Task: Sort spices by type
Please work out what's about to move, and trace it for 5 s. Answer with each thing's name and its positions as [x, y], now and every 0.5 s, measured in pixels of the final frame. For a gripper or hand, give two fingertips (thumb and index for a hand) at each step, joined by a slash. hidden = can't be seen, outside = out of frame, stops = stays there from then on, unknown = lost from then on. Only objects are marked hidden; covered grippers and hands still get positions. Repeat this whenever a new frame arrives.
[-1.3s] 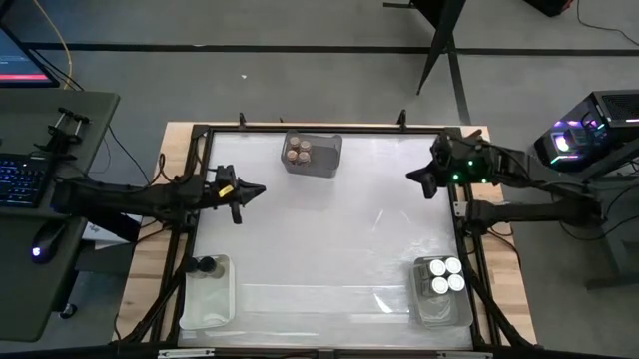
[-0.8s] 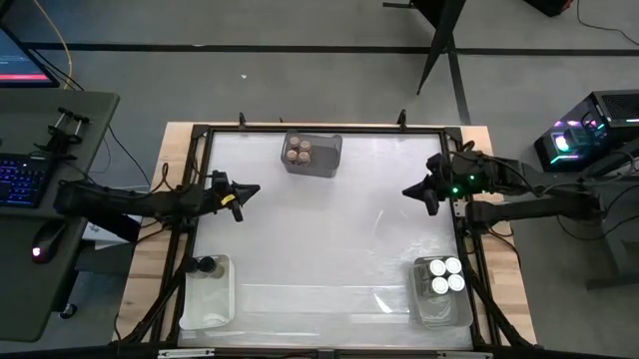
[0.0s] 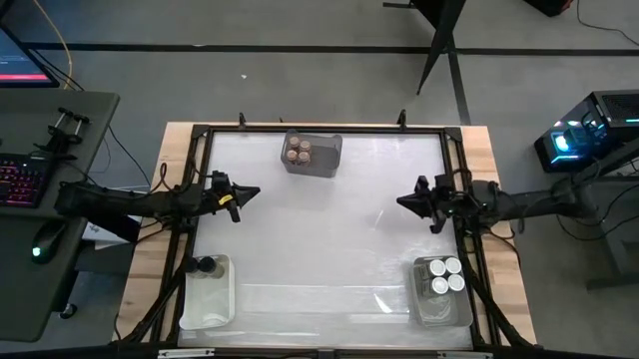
robot's left gripper: [260, 190]/[260, 190] [260, 190]/[260, 190] [260, 190]/[260, 190] [246, 179]/[246, 179] [245, 175]/[245, 175] [246, 177]/[246, 177] [252, 197]/[252, 197] stops
robot's right gripper: [397, 199]/[397, 199] [392, 211]/[392, 211] [393, 216]/[393, 216] [401, 205]/[401, 205] stops

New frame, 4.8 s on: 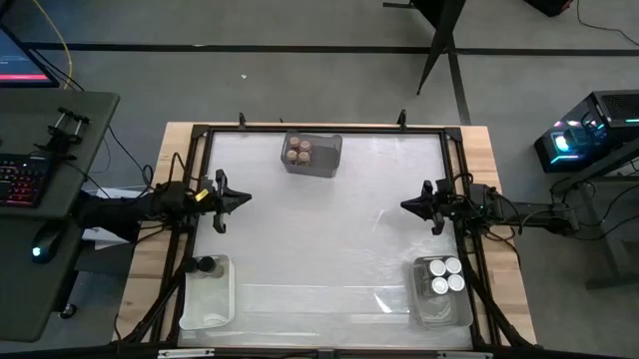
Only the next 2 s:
human hand: outside [19, 241]/[36, 234] [25, 243]/[45, 223] [24, 244]/[43, 225] [23, 245]/[41, 226]

